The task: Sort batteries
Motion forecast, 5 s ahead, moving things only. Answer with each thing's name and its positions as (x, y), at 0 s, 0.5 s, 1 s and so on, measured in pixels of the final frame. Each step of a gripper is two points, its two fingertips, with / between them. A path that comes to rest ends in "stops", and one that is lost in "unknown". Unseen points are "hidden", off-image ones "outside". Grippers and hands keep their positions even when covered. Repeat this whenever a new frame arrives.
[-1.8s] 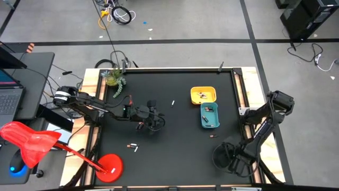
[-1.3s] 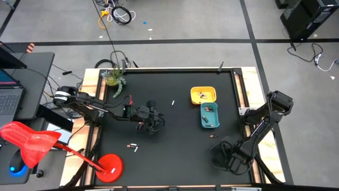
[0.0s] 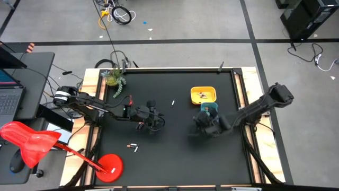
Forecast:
right gripper: (198, 125)/(198, 122) (199, 97)/(199, 93) (204, 125)/(204, 119) (209, 143)/(208, 135) (213, 144)/(212, 136) (210, 141)/(212, 133) (212, 138)/(213, 134) (200, 136)/(200, 132) (197, 131)/(197, 128) (203, 120)/(203, 117) (204, 114)/(204, 111)

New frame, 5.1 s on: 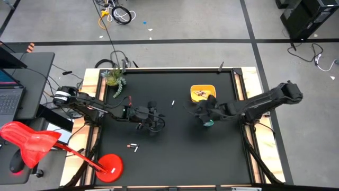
left gripper: (165, 116)/(159, 126) (165, 117)/(159, 126) (165, 117)/(159, 126) (162, 117)/(158, 126) (159, 118)/(156, 126) (157, 119)/(154, 127) (155, 120)/(153, 128) (154, 120)/(151, 128) (151, 119)/(148, 126) (152, 120)/(150, 125) (155, 120)/(154, 124)
right gripper: (204, 114)/(204, 110) (204, 115)/(204, 108) (189, 123)/(187, 114) (184, 126)/(183, 117) stops

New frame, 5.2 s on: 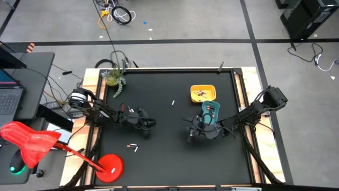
black and copper battery: hidden hidden (183, 119) (190, 117) (190, 116) (190, 116) hidden hidden hidden (181, 95) (174, 79)
left gripper: (156, 120)/(155, 124) (167, 118)/(167, 122) (184, 117)/(183, 120) (191, 115)/(190, 118) (192, 114)/(191, 117) (191, 114)/(190, 117) (184, 109)/(182, 114) (177, 103)/(174, 111) (173, 97)/(169, 106) (173, 89)/(169, 96) (161, 93)/(160, 100)
right gripper: (183, 126)/(182, 119) (183, 128)/(180, 121) (180, 125)/(179, 118) (180, 121)/(181, 113) (179, 120)/(181, 112) (181, 118)/(181, 115) (184, 117)/(184, 113) (187, 116)/(187, 112) (188, 112)/(188, 109) (181, 97)/(181, 93) (173, 79)/(174, 76)

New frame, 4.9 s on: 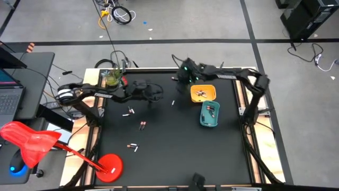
right gripper: (173, 80)/(174, 77) (172, 73)/(173, 70) (172, 73)/(173, 70) (173, 73)/(174, 71) (173, 73)/(174, 71) (173, 73)/(174, 71) (173, 74)/(174, 71) (173, 75)/(174, 73) (174, 78)/(175, 75) (174, 79)/(175, 76) (174, 83)/(176, 80)

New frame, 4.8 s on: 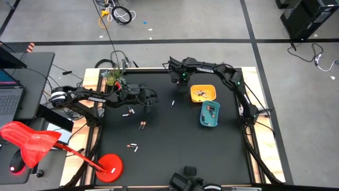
black and copper battery: (141, 126) (141, 126) (141, 126) (141, 126) hidden hidden hidden hidden hidden hidden (166, 109)
left gripper: (157, 95)/(158, 102) (157, 95)/(158, 102) (157, 99)/(158, 105) (158, 106)/(158, 113) (153, 115)/(149, 124) (157, 120)/(147, 130) (153, 121)/(143, 132) (151, 120)/(142, 131) (152, 118)/(143, 129) (158, 114)/(153, 121) (164, 110)/(162, 114)
right gripper: (173, 81)/(174, 78) (176, 86)/(177, 83) (200, 101)/(201, 98) (203, 108)/(204, 105) (183, 114)/(182, 106) (175, 118)/(173, 110) (175, 118)/(172, 109) (175, 118)/(172, 109) (175, 117)/(172, 109) (172, 115)/(171, 108) (170, 113)/(170, 107)

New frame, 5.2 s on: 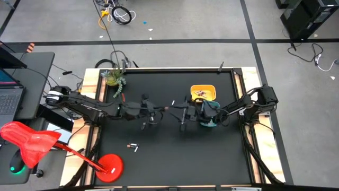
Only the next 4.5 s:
black and copper battery: (166, 109) (168, 106) (169, 103) (170, 101) hidden hidden hidden hidden hidden hidden
left gripper: (167, 108)/(166, 110) (168, 105)/(168, 108) (170, 102)/(169, 105) (167, 102)/(166, 107) (162, 105)/(159, 115) (157, 110)/(154, 120) (150, 117)/(146, 127) (150, 119)/(144, 129) (150, 122)/(143, 130) (149, 123)/(142, 130)
right gripper: (169, 112)/(169, 106) (169, 109)/(170, 104) (169, 106)/(170, 101) (182, 106)/(183, 102) (204, 111)/(204, 108) (201, 112)/(201, 107) (192, 112)/(192, 103) (189, 114)/(190, 105) (186, 115)/(187, 106) (185, 116)/(187, 106)

